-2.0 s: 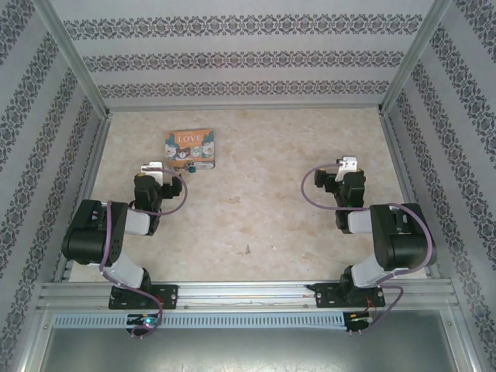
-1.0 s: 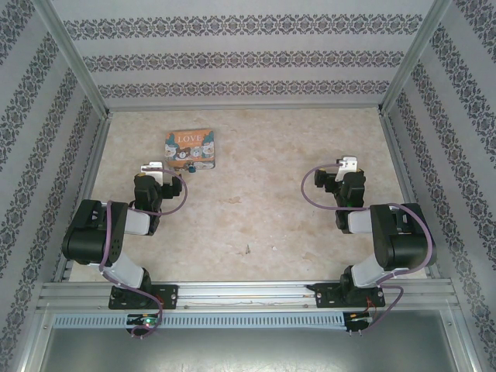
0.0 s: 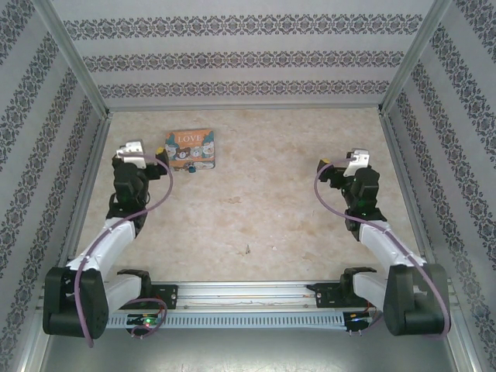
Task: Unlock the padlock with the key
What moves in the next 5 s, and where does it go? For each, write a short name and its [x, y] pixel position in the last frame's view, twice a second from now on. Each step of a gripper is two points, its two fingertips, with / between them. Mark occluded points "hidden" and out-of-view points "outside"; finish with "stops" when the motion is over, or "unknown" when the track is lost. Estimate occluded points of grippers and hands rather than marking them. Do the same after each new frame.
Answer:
orange LOVE tin box: [190, 150] [190, 150] [192, 151] [196, 154] [199, 156] [217, 166] [237, 175] [249, 177] [253, 177] stops
small blue padlock: [191, 168] [191, 168] [194, 170] [198, 173] [202, 175] [221, 185] [238, 195] [246, 197] stops
robot's left gripper: [128, 152]/[158, 149] [133, 141]/[158, 133] [159, 144]/[176, 135] [168, 151]/[178, 144] [172, 160]/[180, 154] [191, 174]/[198, 168] [213, 178]/[222, 174] [224, 173]/[232, 173] [229, 168]/[238, 169] [207, 148]/[224, 151] [164, 188]/[187, 184]
robot's right gripper: [325, 160]/[352, 162] [310, 168]/[330, 173] [305, 173]/[324, 179] [304, 173]/[324, 180] [303, 173]/[323, 180] [301, 175]/[321, 181] [300, 180]/[320, 185] [297, 184]/[316, 189] [293, 187]/[312, 192] [284, 199]/[300, 201] [252, 236]/[269, 231]

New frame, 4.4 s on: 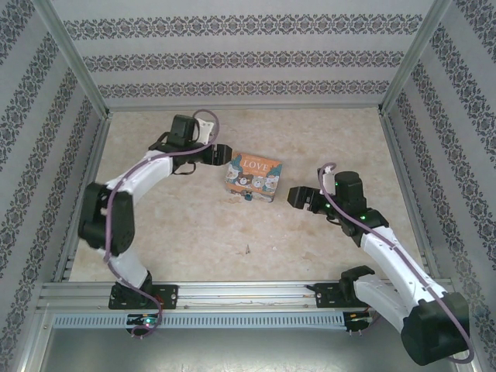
robot's left gripper: [215, 152]/[231, 155] [172, 180]/[195, 178] [151, 194]/[174, 187] [152, 196]/[176, 189] [152, 193]/[177, 186] [151, 191]/[176, 185] [151, 191]/[176, 185] [150, 190]/[176, 183] [171, 170]/[190, 164] [231, 161]/[243, 158] [250, 164]/[260, 163]
robot's right gripper: [288, 193]/[305, 197] [259, 230]/[276, 226] [241, 250]/[256, 241] [249, 254]/[261, 246] [257, 252]/[267, 245] [254, 248]/[265, 241] [253, 249]/[260, 244] [255, 246]/[255, 246] [262, 203]/[262, 203] [265, 178]/[266, 178] [263, 177]/[263, 177]

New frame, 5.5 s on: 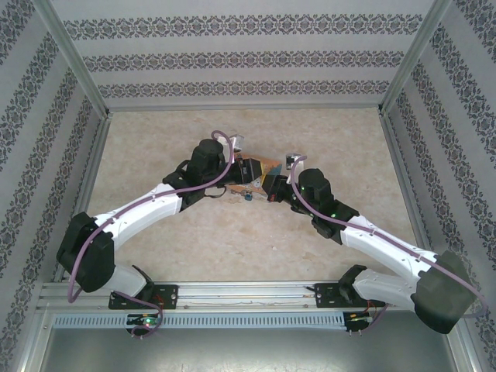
small metal key: hidden hidden [273, 174] [265, 176] [261, 174] [260, 173] [260, 173] hidden hidden hidden hidden
robot's left gripper: [257, 169]/[263, 168] [262, 169]/[262, 169] [260, 162]/[260, 162] [264, 164]/[264, 164] [264, 165]/[264, 165] [264, 165]/[264, 165] [256, 162]/[262, 165] [213, 163]/[231, 167] [205, 186]/[225, 186] [214, 190]/[232, 189] [220, 193]/[235, 191]
robot's right gripper: [262, 178]/[262, 178] [263, 177]/[264, 177] [277, 173]/[283, 174] [267, 177]/[269, 176] [262, 175]/[263, 175] [260, 174]/[260, 173] [260, 174]/[260, 174] [268, 180]/[268, 180] [262, 174]/[262, 174] [257, 175]/[257, 175] [251, 174]/[251, 174]

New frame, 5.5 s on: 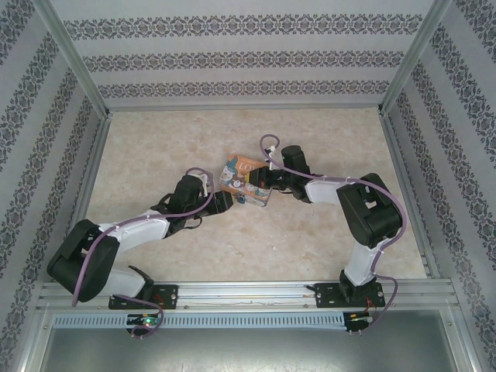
robot's left gripper: [219, 202]/[231, 199] [226, 199]/[239, 199] [232, 200]/[243, 201] [237, 199]/[247, 201] [239, 199]/[248, 200] [240, 199]/[247, 199] [243, 201]/[251, 202] [243, 200]/[251, 200] [243, 199]/[250, 198] [245, 199]/[249, 198] [247, 199]/[251, 199]
robot's right gripper: [246, 179]/[246, 179] [246, 179]/[246, 179] [246, 179]/[246, 179] [246, 179]/[246, 179] [247, 179]/[247, 179] [247, 178]/[247, 178] [247, 178]/[247, 178] [247, 178]/[247, 178] [247, 178]/[247, 178] [248, 178]/[248, 178] [260, 183]/[260, 183]

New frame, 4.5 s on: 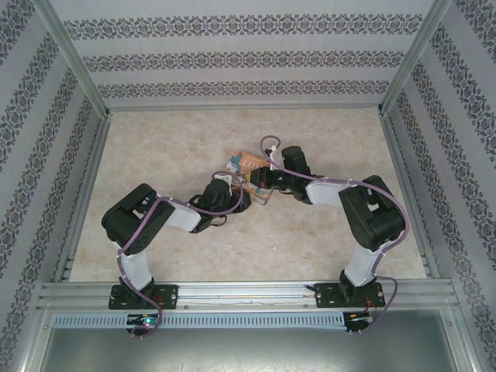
robot's right gripper: [248, 178]/[248, 178] [261, 183]/[261, 183] [269, 218]/[269, 217] [268, 213]/[268, 213] [263, 206]/[263, 206] [262, 208]/[262, 208] [262, 207]/[262, 207] [262, 205]/[262, 205] [260, 205]/[260, 205] stops

